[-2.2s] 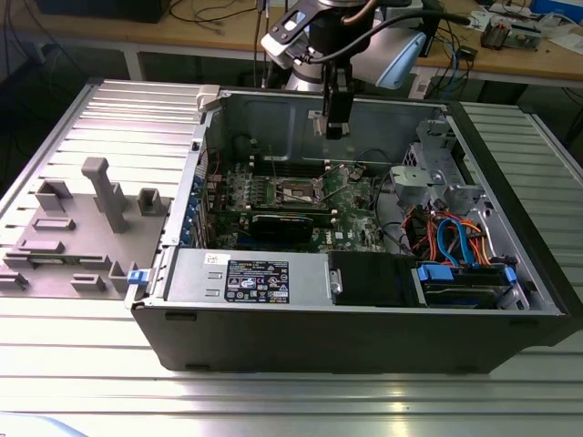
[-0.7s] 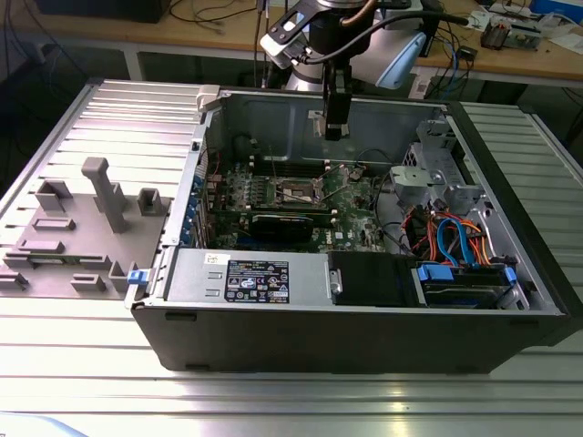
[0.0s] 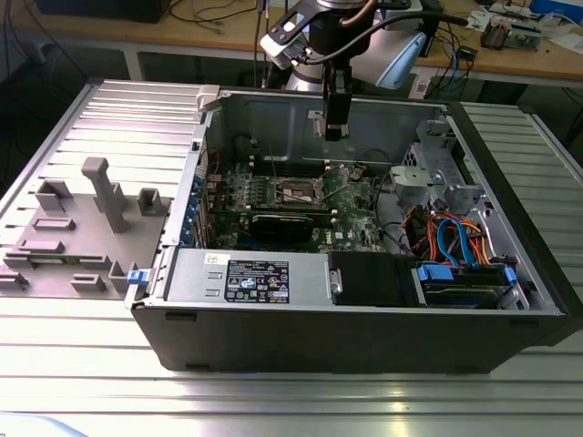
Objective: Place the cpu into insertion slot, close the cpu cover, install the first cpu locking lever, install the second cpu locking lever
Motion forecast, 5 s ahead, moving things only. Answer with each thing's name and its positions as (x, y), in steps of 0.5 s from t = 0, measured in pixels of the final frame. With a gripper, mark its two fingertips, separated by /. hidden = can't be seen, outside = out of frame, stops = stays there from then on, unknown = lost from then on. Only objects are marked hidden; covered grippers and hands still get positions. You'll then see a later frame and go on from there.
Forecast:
silver cpu chip: (332, 127) (330, 131) (328, 135) (324, 139) (320, 143) (318, 147) (317, 148) (317, 148) (316, 150) (315, 153) (313, 158)
gripper: (332, 138)/(330, 120) (331, 141)/(329, 123) (327, 148)/(326, 130) (323, 152)/(322, 134) (320, 154)/(319, 136) (318, 157)/(316, 140) (318, 158)/(316, 141) (318, 158)/(316, 141) (317, 159)/(316, 141) (316, 164)/(315, 146) (314, 169)/(313, 151)

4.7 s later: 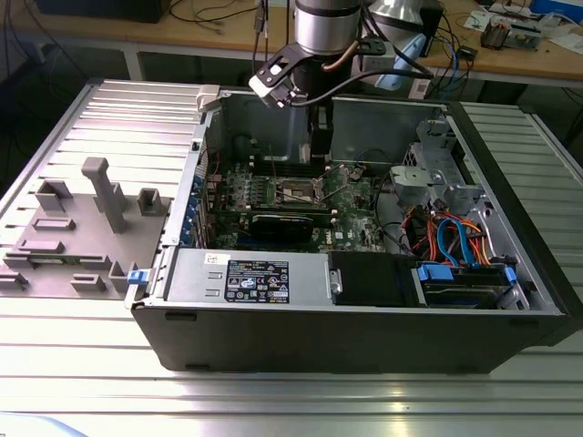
silver cpu chip: (315, 154) (312, 160) (310, 166) (310, 167) (310, 168) (310, 168) (309, 169) (308, 173) (303, 175) (301, 178) (300, 182)
gripper: (316, 166)/(314, 148) (313, 171)/(311, 154) (311, 177)/(309, 159) (311, 177)/(309, 160) (311, 178)/(309, 160) (311, 178)/(309, 160) (310, 181)/(308, 164) (308, 183)/(306, 166) (303, 185)/(301, 168) (302, 189)/(300, 171) (301, 193)/(300, 176)

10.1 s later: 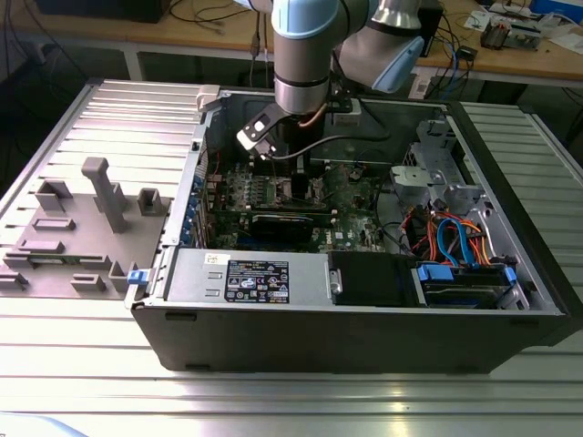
gripper: (298, 200)/(298, 180) (299, 189)/(298, 174) (298, 180)/(298, 178) stops

